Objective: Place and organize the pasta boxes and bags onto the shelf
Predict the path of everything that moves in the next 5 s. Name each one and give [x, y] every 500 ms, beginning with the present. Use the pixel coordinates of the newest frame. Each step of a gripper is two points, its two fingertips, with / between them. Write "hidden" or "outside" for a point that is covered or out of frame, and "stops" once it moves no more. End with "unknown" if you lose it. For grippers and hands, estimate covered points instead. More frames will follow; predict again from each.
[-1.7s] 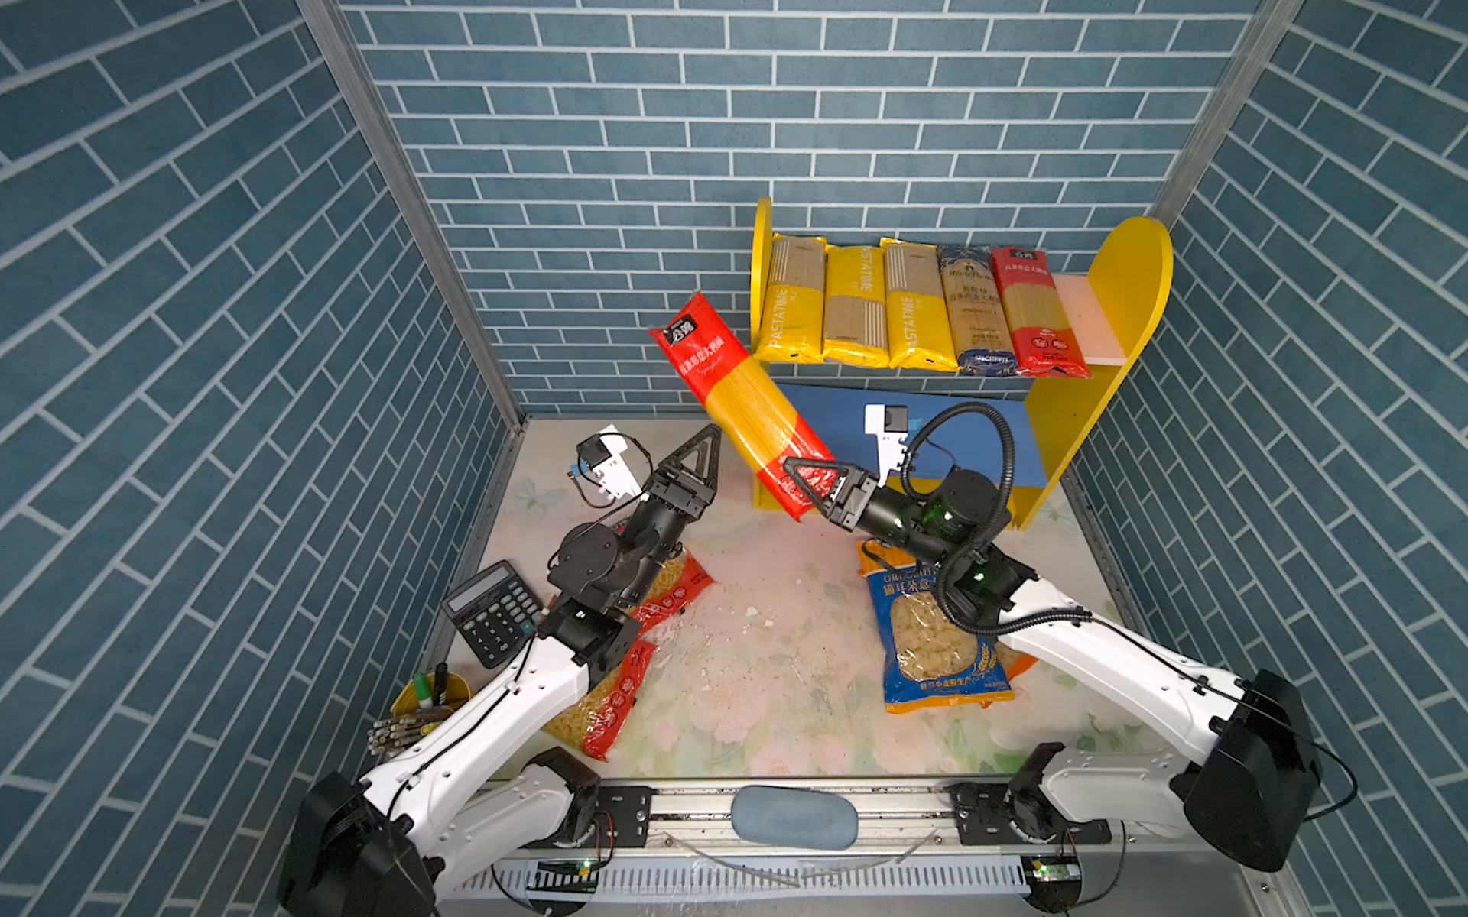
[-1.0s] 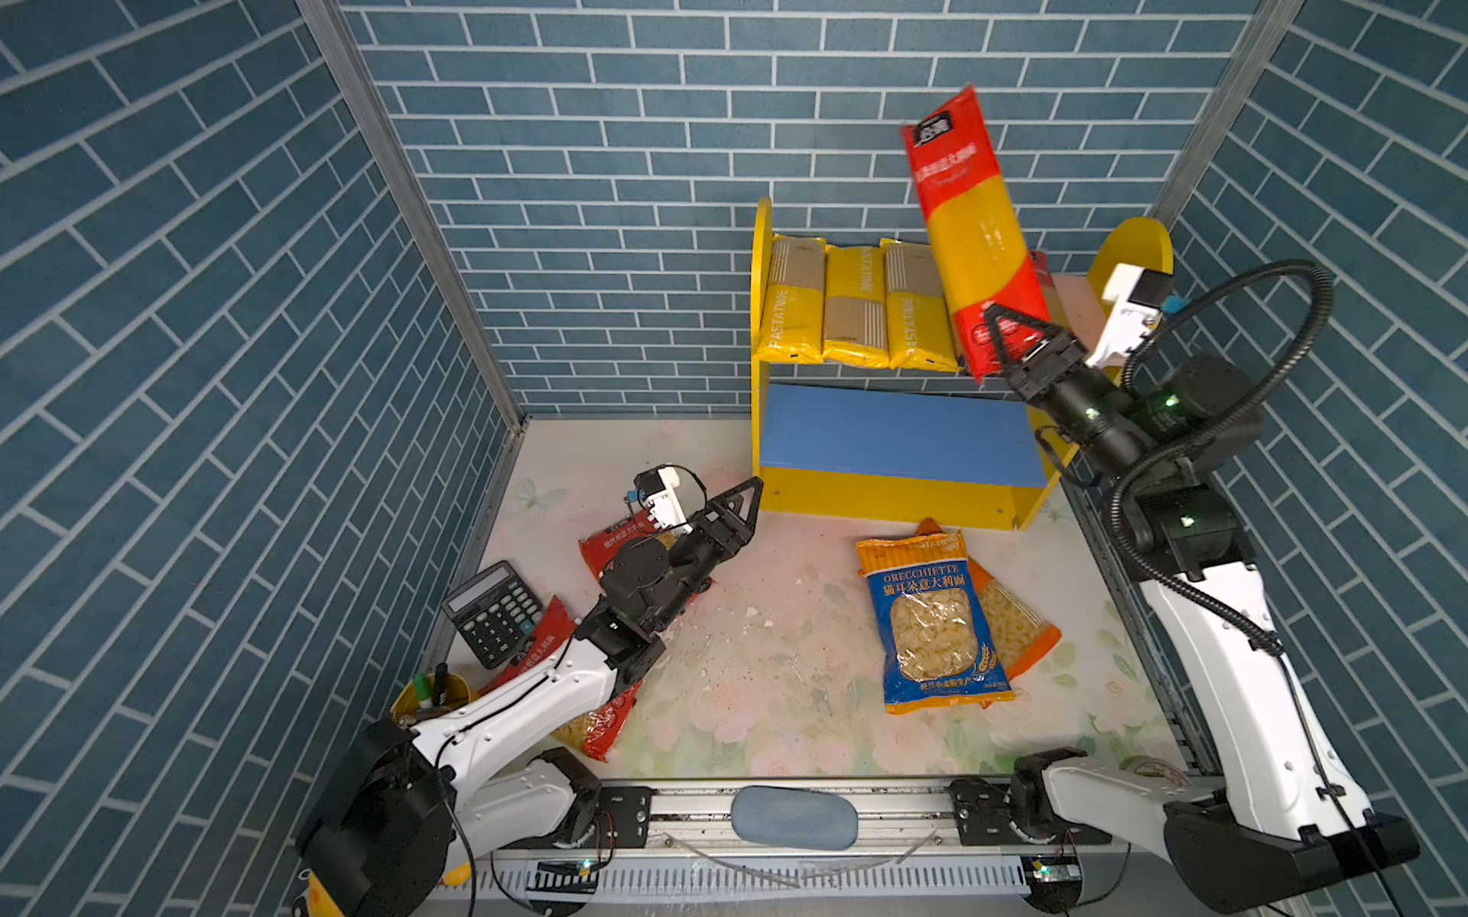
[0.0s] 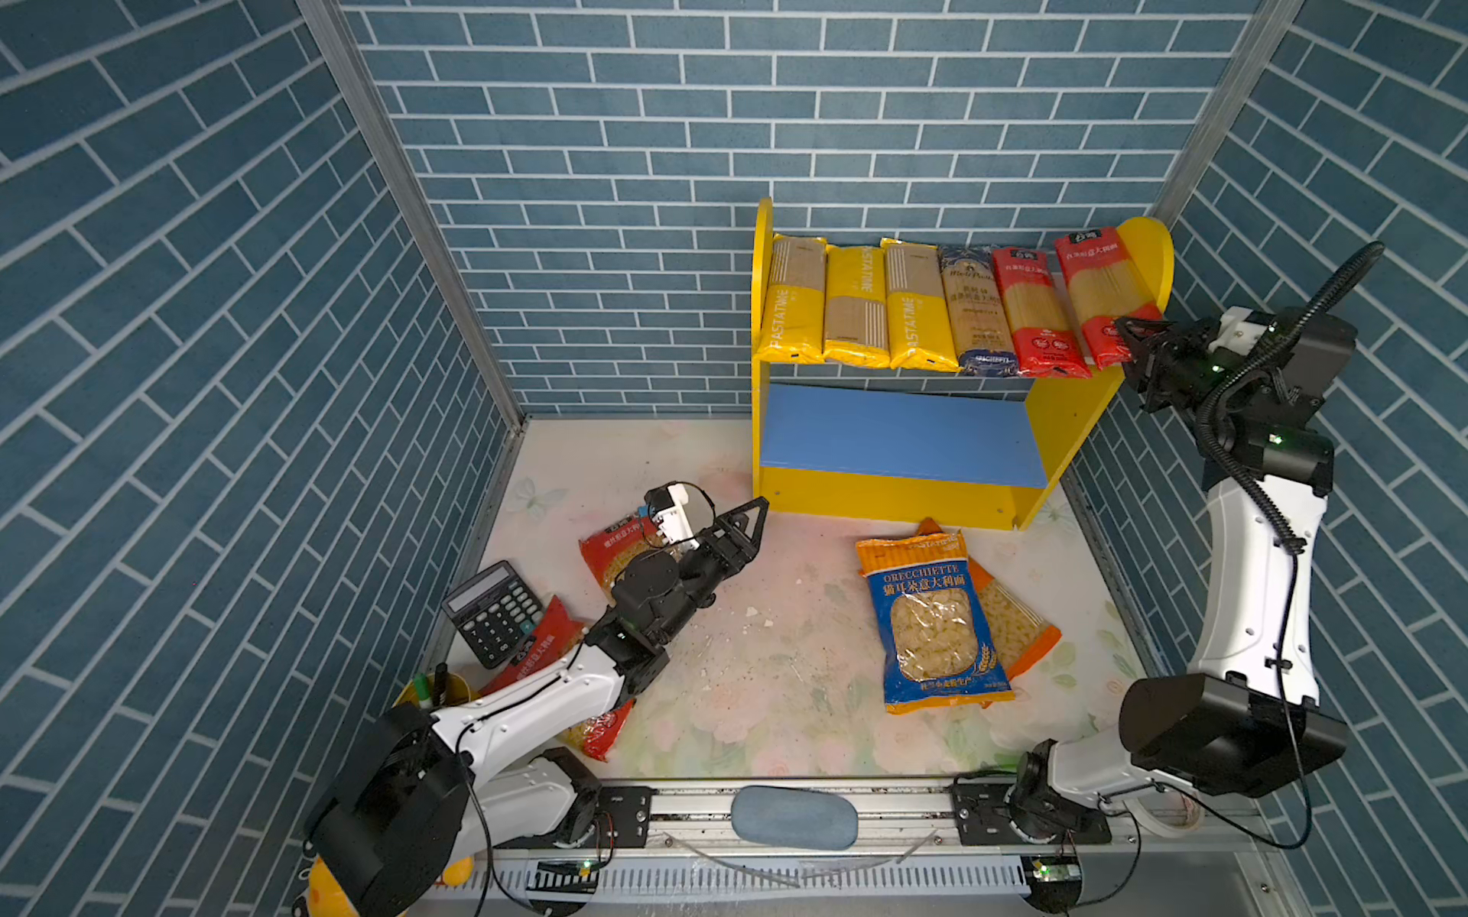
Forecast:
red macaroni bag: [645, 566] [645, 566] [645, 566] [645, 566] [645, 566] [645, 566] [645, 566] [666, 578] [755, 630] [780, 651] [780, 651]
robot's left gripper: [746, 515]/[766, 502] [745, 522]/[765, 509] [748, 525]/[768, 512] [752, 546]/[787, 540] [752, 589]/[790, 585] [662, 596]/[705, 586] [632, 608]/[676, 594] [629, 590]/[675, 577] [699, 589]/[741, 580] [705, 644]/[741, 632] [728, 649]/[751, 638]
robot's right gripper: [1121, 321]/[1119, 333] [1108, 334]/[1106, 346] [1114, 352]/[1110, 387] [1052, 470]/[1056, 501] [882, 591]/[902, 609] [755, 584]/[779, 593] [692, 576]/[710, 583] [703, 575]/[704, 575] [821, 663]/[827, 666] [826, 621]/[847, 628] [804, 613]/[823, 618]

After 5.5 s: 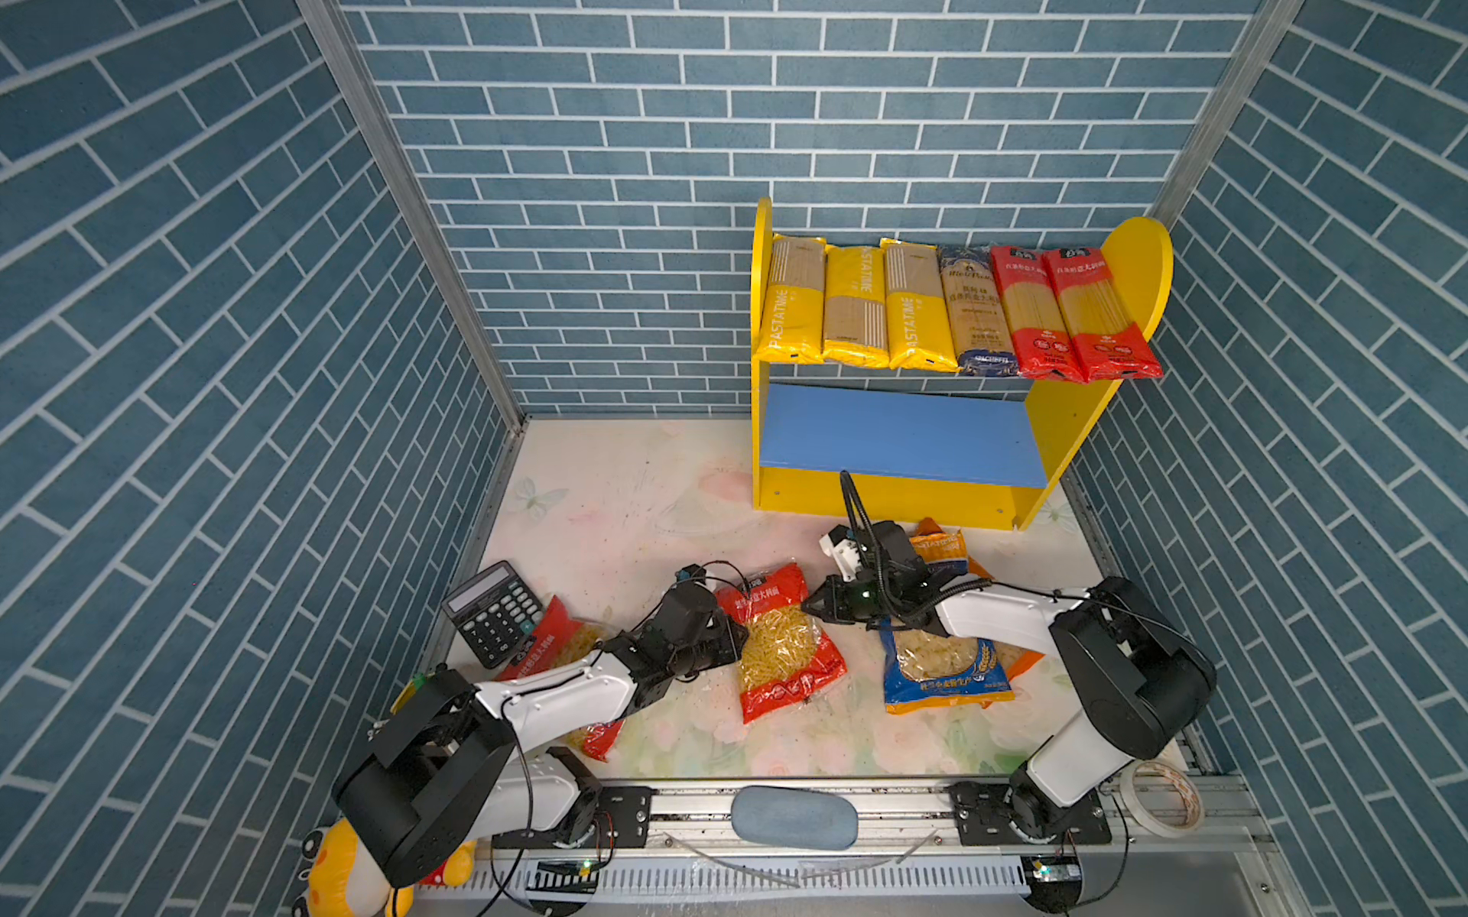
red macaroni bag: [780, 642] [798, 581] [836, 498] [843, 474] [842, 467] [842, 465] [846, 431] [823, 422] [823, 440] [818, 430] [810, 424]
robot's left gripper: [739, 636]/[748, 634] [766, 573]/[769, 573] [810, 477]/[813, 477] [809, 448]/[812, 448] [815, 441]/[818, 441] [810, 436]/[819, 434] [788, 431]/[808, 427] [761, 471]/[781, 468] [741, 496]/[762, 493] [733, 513]/[754, 510] [731, 521]/[753, 518]
robot's right gripper: [801, 608]/[802, 608] [829, 553]/[829, 553] [878, 474]/[878, 474] [887, 444]/[895, 451] [874, 515]/[891, 529] [864, 510]/[868, 515] [871, 446]/[871, 448] [837, 451]/[838, 453] [859, 470]/[860, 471] [844, 447]/[845, 449] [837, 442]/[842, 451]

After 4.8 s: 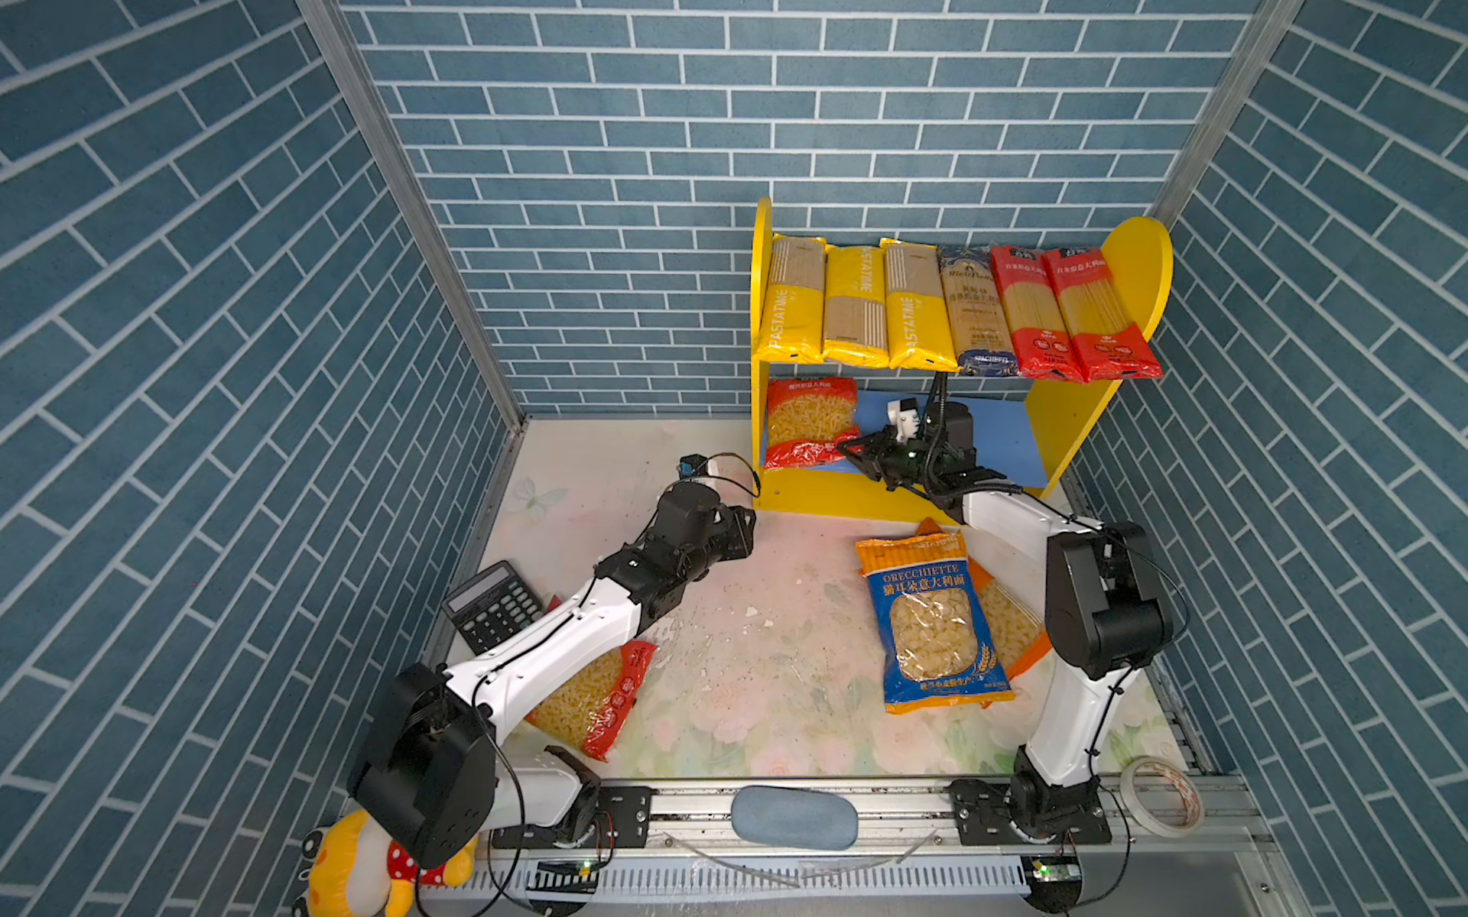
robot's left gripper: [733, 518]/[754, 515] [730, 519]/[752, 516] [731, 527]/[753, 523] [735, 530]/[757, 526] [724, 535]/[751, 532] [704, 546]/[734, 543] [696, 559]/[727, 555] [690, 578]/[720, 573] [671, 600]/[704, 594] [651, 613]/[696, 604] [628, 623]/[680, 605]
robot's right gripper: [839, 446]/[840, 448] [841, 447]/[846, 457] [842, 452]/[843, 454] [836, 456]/[837, 458] [840, 458]/[845, 473] [843, 483]/[852, 496] [819, 541]/[832, 548] [774, 591]/[788, 594] [746, 612]/[761, 614] [735, 614]/[749, 616] [723, 618]/[740, 620]

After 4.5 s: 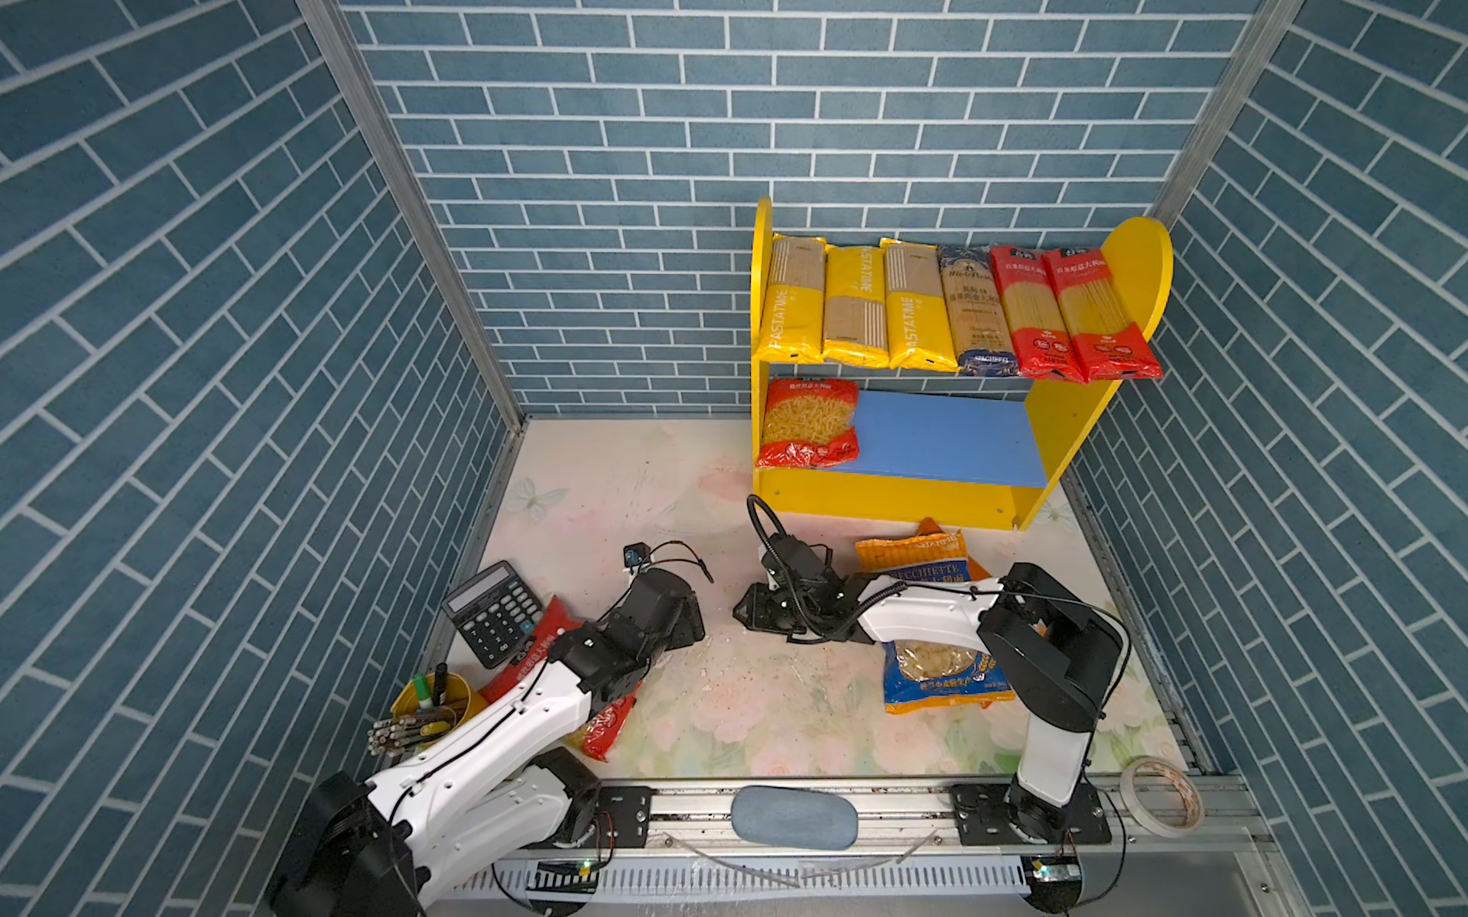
red macaroni bag: [573, 679] [573, 679] [573, 679] [591, 672] [679, 639] [735, 620] [744, 621] [753, 623] [758, 618] [763, 607] [775, 585]
robot's left gripper: [650, 614]/[695, 604] [625, 625]/[675, 606] [600, 644]/[646, 619] [584, 637]/[632, 612] [592, 628]/[641, 604] [665, 609]/[710, 597] [684, 629]/[719, 619] [702, 636]/[723, 628] [711, 631]/[720, 628] [708, 629]/[718, 625] [695, 598]/[715, 591]
robot's right gripper: [734, 614]/[747, 616] [720, 617]/[738, 619] [671, 630]/[696, 630] [637, 648]/[653, 648] [683, 629]/[683, 629] [796, 627]/[796, 627] [811, 614]/[832, 622] [779, 612]/[803, 624] [759, 609]/[772, 619] [763, 602]/[767, 604] [775, 570]/[777, 571]

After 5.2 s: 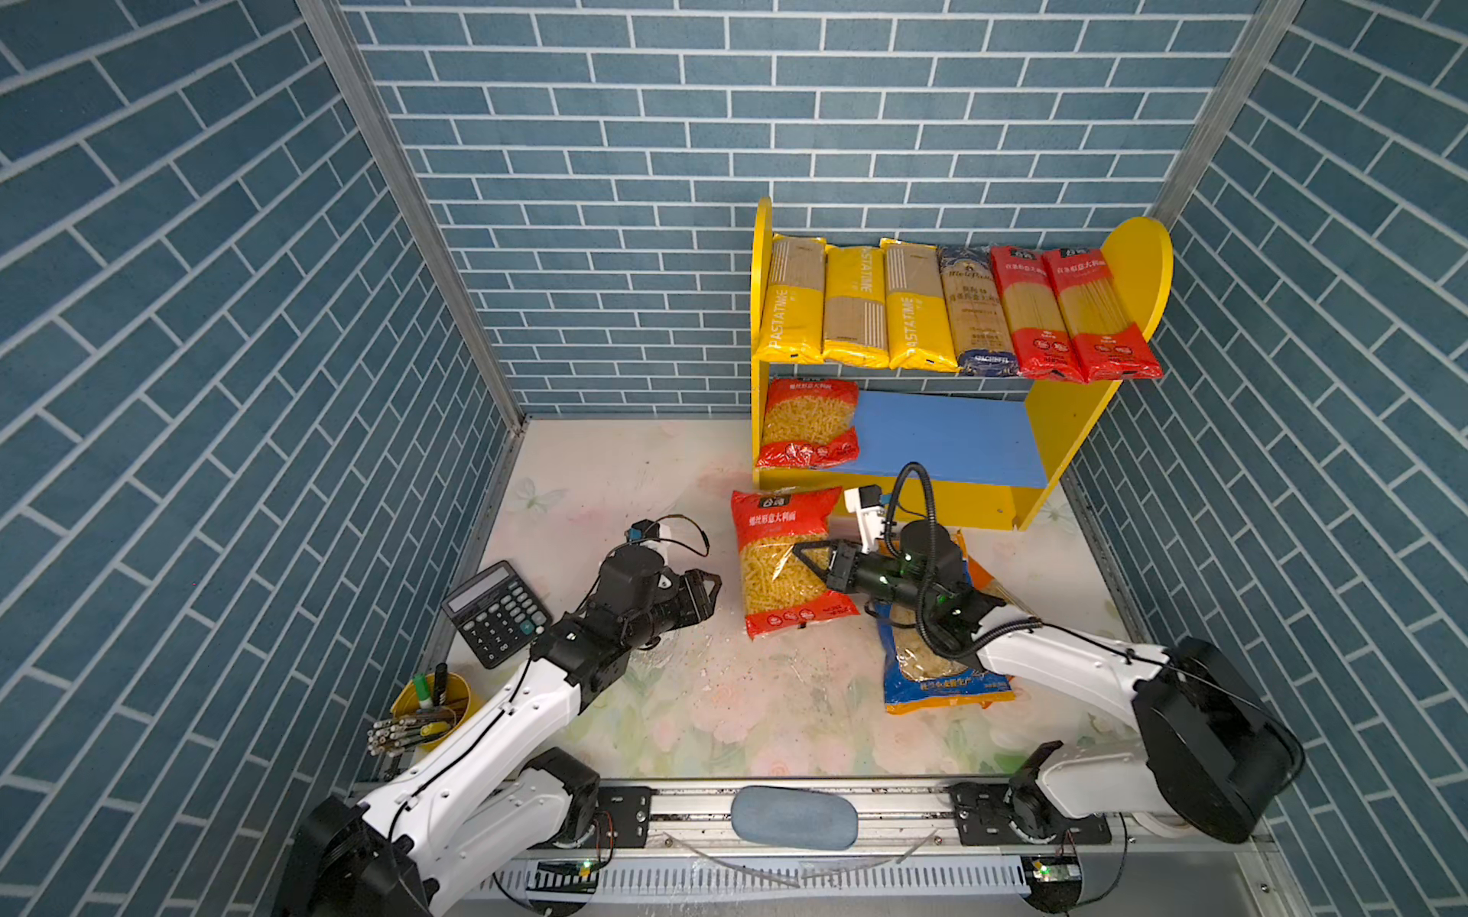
red macaroni bag: [791, 559] [869, 505] [947, 452] [924, 440] [908, 442] [917, 449] [926, 444] [926, 444] [919, 441] [906, 431] [904, 431]
robot's left gripper: [692, 588]/[720, 581] [744, 539]/[781, 538] [796, 513]/[836, 510] [836, 491]/[870, 482] [864, 496]/[885, 486] [887, 483]/[898, 477] [900, 475]/[907, 471] [910, 478]/[911, 478] [904, 477]/[905, 477] [898, 463]/[901, 461] [889, 497]/[909, 489]
robot's right gripper: [796, 547]/[798, 547] [893, 507]/[895, 508] [957, 441]/[958, 443] [935, 427]/[935, 429] [920, 421]/[923, 443] [935, 452]/[944, 486] [940, 489]/[951, 519] [943, 474]/[947, 498] [937, 471]/[939, 478] [927, 442]/[929, 446] [924, 454]/[926, 458]

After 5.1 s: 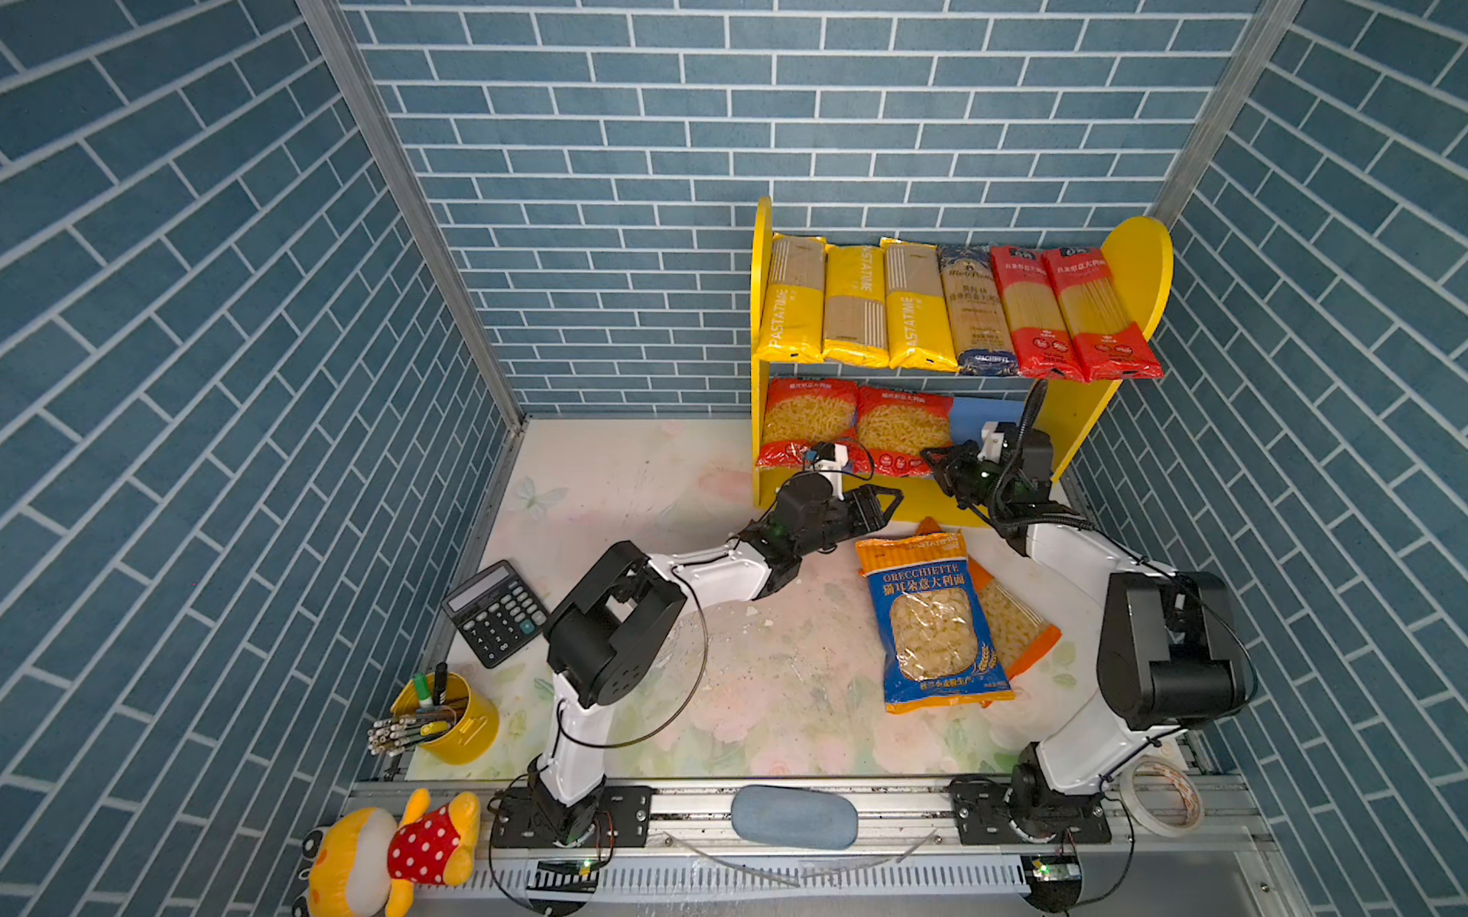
blue orecchiette bag: [934, 621] [934, 621] [934, 621] [934, 621] [934, 621] [934, 621] [934, 621] [934, 621] [930, 621] [880, 610] [830, 599]
robot's left gripper: [880, 502]/[901, 495] [834, 536]/[860, 533] [820, 543]/[848, 542] [817, 547]/[845, 545] [815, 552]/[842, 550] [812, 560]/[839, 558] [810, 565]/[839, 564] [832, 601]/[865, 605] [866, 639]/[899, 644] [885, 637]/[909, 637] [814, 618]/[834, 613]
robot's right gripper: [921, 453]/[923, 457] [922, 449]/[924, 453] [923, 449]/[927, 458] [923, 457]/[925, 461] [923, 456]/[927, 466] [924, 457]/[931, 475] [927, 476]/[934, 491] [939, 541]/[957, 557] [956, 599]/[990, 619] [944, 617]/[968, 634] [871, 615]/[891, 627]

